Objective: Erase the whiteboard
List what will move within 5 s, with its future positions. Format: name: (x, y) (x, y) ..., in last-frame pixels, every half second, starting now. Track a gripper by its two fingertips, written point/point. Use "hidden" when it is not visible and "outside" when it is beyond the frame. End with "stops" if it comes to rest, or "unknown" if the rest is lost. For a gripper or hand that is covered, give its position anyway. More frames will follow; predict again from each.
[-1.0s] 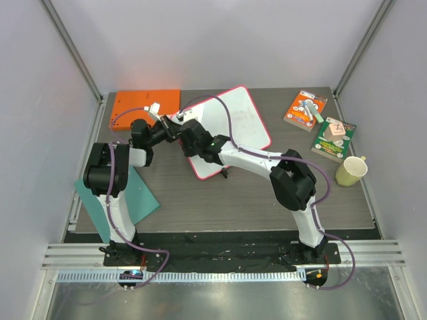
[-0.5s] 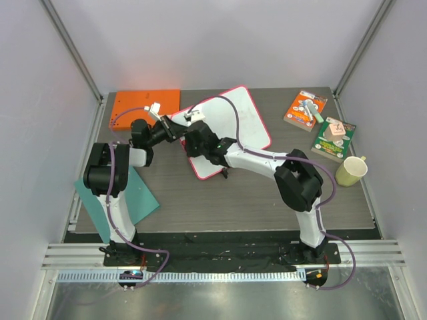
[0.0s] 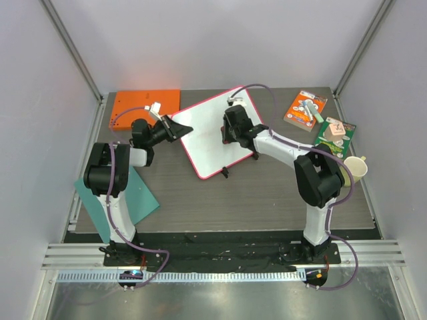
red eraser: (226, 134) hidden hidden hidden (228, 111) (233, 113) (241, 117) (250, 130) (253, 149) (257, 183) (262, 188)
robot's right gripper: (227, 136)/(231, 136) (254, 121)/(258, 121) (259, 117)/(263, 117) (249, 117)/(253, 116) (225, 114)/(229, 113) (232, 113)/(236, 113) (241, 119)/(245, 119) (247, 131)/(251, 131) (251, 147)/(256, 147) (253, 177)/(257, 176) (254, 192)/(268, 191)

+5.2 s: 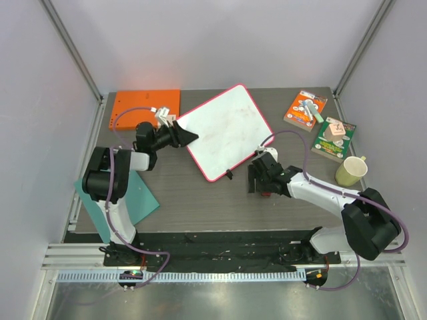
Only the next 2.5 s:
robot's left gripper: (191, 135)/(197, 135) (181, 134)/(192, 134) (161, 145)/(176, 141) (149, 156)/(166, 150) (145, 161)/(164, 154) (147, 160)/(168, 154)
robot's right gripper: (251, 188)/(269, 187) (251, 184)/(270, 183) (248, 171)/(248, 171) (230, 173)/(230, 173) (218, 178)/(218, 178) (231, 162)/(254, 158)

